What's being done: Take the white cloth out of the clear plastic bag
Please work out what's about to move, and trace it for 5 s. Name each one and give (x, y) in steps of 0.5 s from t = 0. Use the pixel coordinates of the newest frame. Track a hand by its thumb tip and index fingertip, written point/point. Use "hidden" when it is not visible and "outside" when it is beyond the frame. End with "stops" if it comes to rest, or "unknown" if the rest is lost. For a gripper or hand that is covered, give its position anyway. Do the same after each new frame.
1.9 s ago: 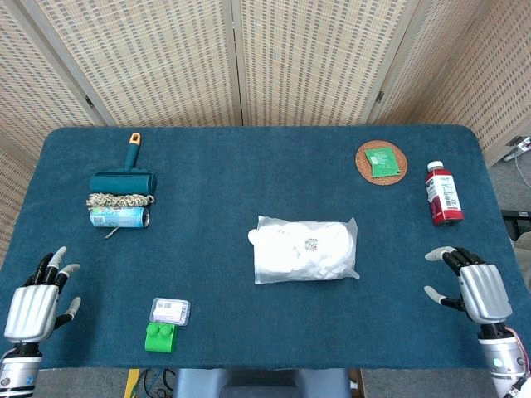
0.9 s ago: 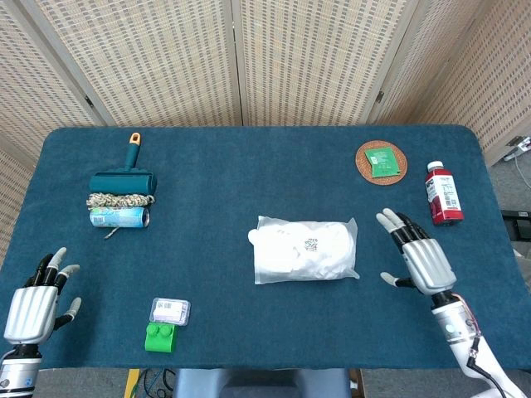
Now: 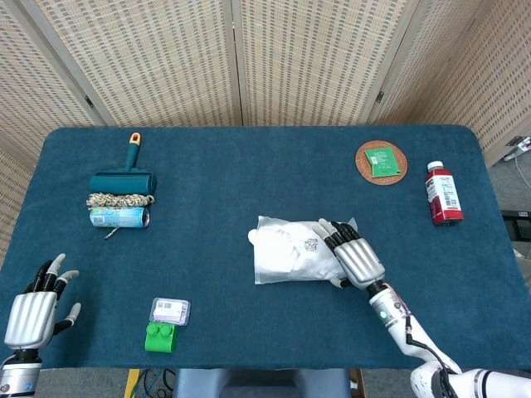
white cloth: (302, 250) (301, 252) (301, 252) (299, 251) (299, 248) (297, 238) (293, 238) (285, 242) (273, 246) (261, 246) (255, 245)
clear plastic bag: (305, 250) (304, 252) (304, 252) (303, 251) (303, 248) (303, 239) (300, 239) (293, 242) (280, 246) (269, 246) (264, 245)
left robot hand: (79, 305)/(77, 273) (80, 307)/(79, 275) (82, 307)/(81, 275) (83, 308)/(82, 276) (85, 306)/(85, 275) (92, 299)/(92, 267) (116, 276)/(116, 244) (142, 258)/(141, 224) (168, 257)/(166, 216) (189, 262)/(190, 220) (200, 266)/(205, 223)
right robot hand: (332, 280)/(314, 226) (334, 276)/(315, 227) (327, 273)/(308, 223) (323, 269)/(307, 229) (325, 266)/(310, 233) (332, 259)/(314, 224) (335, 259)/(314, 227) (331, 261)/(308, 232) (321, 262)/(297, 233) (311, 261)/(286, 233) (305, 260)/(279, 231)

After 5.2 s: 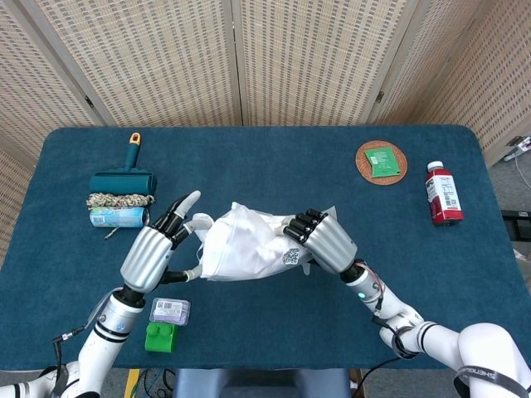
white cloth: (254, 245) (251, 245) (248, 248) (247, 250) (247, 249) (247, 245) (242, 246) (236, 248) (233, 248) (224, 251) (219, 256)
clear plastic bag: (262, 245) (260, 245) (257, 248) (256, 250) (256, 249) (257, 246) (259, 246) (265, 247) (270, 248) (263, 250) (252, 255)
left robot hand: (202, 269)/(209, 223) (204, 271)/(217, 222) (208, 274)/(221, 226) (211, 275)/(218, 230) (212, 272)/(217, 231) (210, 265)/(217, 237) (196, 260)/(202, 233) (185, 255)/(190, 228) (176, 252)/(180, 226) (173, 253)/(176, 228) (176, 259)/(179, 233)
right robot hand: (304, 260)/(277, 231) (301, 260)/(275, 231) (298, 262)/(270, 233) (296, 263)/(268, 235) (296, 263)/(268, 235) (298, 261)/(271, 232) (298, 260)/(268, 225) (299, 260)/(265, 218) (304, 259)/(273, 213) (312, 257)/(286, 210) (320, 258)/(299, 213)

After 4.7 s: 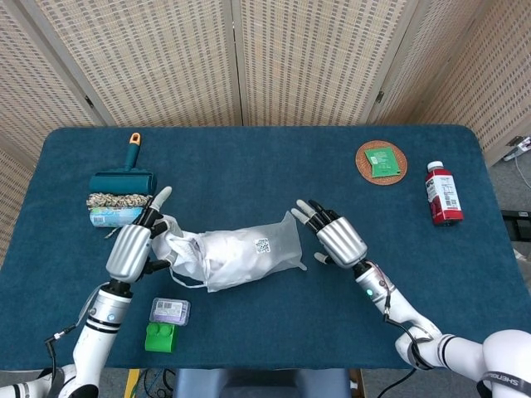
clear plastic bag: (252, 254) (251, 256) (251, 256) (252, 257) (252, 259) (254, 260) (266, 258) (300, 251) (329, 244) (344, 240) (349, 238)
left robot hand: (173, 255)/(176, 231) (178, 261)/(181, 235) (178, 262)/(181, 235) (178, 263)/(181, 236) (179, 264)/(183, 237) (178, 265)/(183, 238) (173, 265)/(177, 239) (166, 265)/(171, 239) (164, 265)/(170, 239) (159, 265)/(165, 239) (156, 265)/(161, 240)
right robot hand: (316, 255)/(292, 211) (322, 260)/(304, 215) (313, 266)/(299, 231) (306, 271)/(295, 243) (300, 273)/(291, 247) (297, 269)/(289, 247) (311, 264)/(302, 243) (346, 255)/(340, 232) (375, 251)/(370, 226) (390, 250)/(385, 225) (395, 248)/(390, 223)

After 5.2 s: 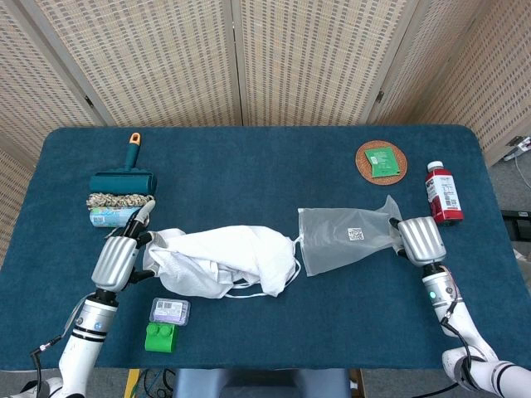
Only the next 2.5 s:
left robot hand: (156, 266)/(161, 240) (159, 264)/(155, 213) (144, 265)/(136, 211) (115, 276)/(105, 220) (76, 298)/(63, 243) (57, 311)/(42, 256)
right robot hand: (396, 247)/(391, 221) (399, 246)/(392, 194) (415, 245)/(416, 190) (427, 254)/(433, 203) (447, 277)/(455, 236) (460, 294)/(470, 253)

